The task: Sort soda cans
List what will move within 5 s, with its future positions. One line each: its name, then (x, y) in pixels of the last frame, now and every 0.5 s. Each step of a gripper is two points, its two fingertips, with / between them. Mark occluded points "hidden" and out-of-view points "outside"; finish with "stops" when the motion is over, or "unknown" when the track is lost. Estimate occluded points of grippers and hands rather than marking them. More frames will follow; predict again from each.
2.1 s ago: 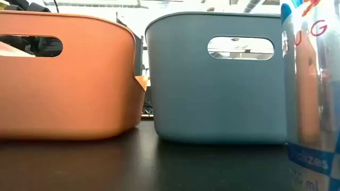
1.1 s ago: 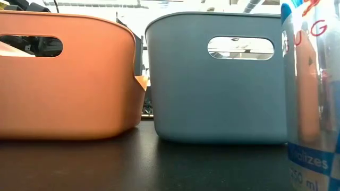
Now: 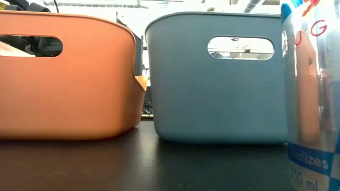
left gripper: (31, 83)/(50, 83) (29, 78)/(51, 78) (25, 69)/(52, 69) (25, 65)/(52, 65) (25, 65)/(52, 65) (25, 65)/(52, 65) (25, 66)/(52, 66) (26, 67)/(53, 67) (28, 70)/(54, 70) stops

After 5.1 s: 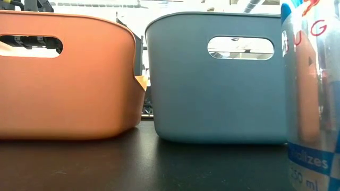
right gripper: outside outside outside outside (207, 14)/(227, 22) (182, 32)/(206, 35) (165, 49)/(187, 50) (159, 62)/(175, 64) (159, 72)/(170, 74) (159, 77)/(167, 78) (158, 76)/(166, 77)

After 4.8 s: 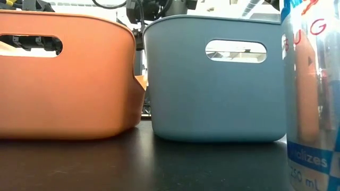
right gripper: (158, 76)/(166, 77) (158, 76)/(166, 77) (157, 75)/(167, 76) (157, 62)/(170, 63) (160, 42)/(172, 44) (180, 26)/(187, 29) (216, 19)/(222, 24) (255, 14)/(260, 22) (257, 34)/(271, 38) (255, 64)/(284, 65) (249, 89)/(284, 89)

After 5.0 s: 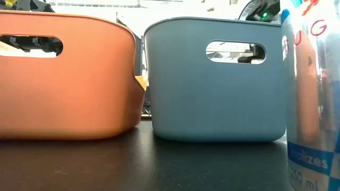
right gripper: (249, 89)/(284, 89) (240, 105)/(274, 105) (236, 114)/(268, 114) (235, 115)/(267, 115) (234, 115)/(266, 115) (234, 115)/(266, 115) (235, 115)/(265, 115) (234, 117)/(263, 117) (235, 118)/(259, 118) (236, 119)/(256, 119) (235, 118)/(253, 118)

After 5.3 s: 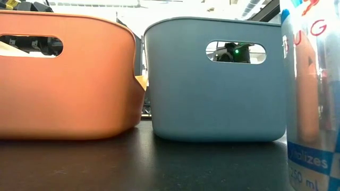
red soda can: hidden hidden (249, 71) (235, 57) (221, 52) (212, 54) (205, 57) hidden hidden hidden hidden
right gripper: (234, 117)/(252, 117) (236, 106)/(254, 106) (239, 80)/(257, 81) (227, 57)/(244, 60) (213, 51)/(227, 56) (206, 54)/(220, 58) (201, 57)/(215, 60) (195, 65)/(211, 68) (190, 77)/(206, 80) (184, 88)/(202, 91) (182, 96)/(200, 99)

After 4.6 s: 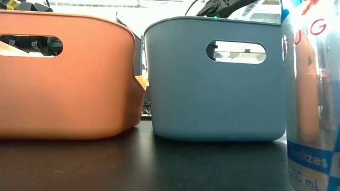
right gripper: (183, 90)/(201, 93) (181, 98)/(200, 100) (180, 105)/(199, 107) (175, 105)/(201, 107) (173, 101)/(203, 103) (174, 92)/(205, 94) (175, 82)/(206, 85) (195, 58)/(221, 61) (215, 34)/(236, 37) (246, 38)/(268, 39) (256, 51)/(283, 53)

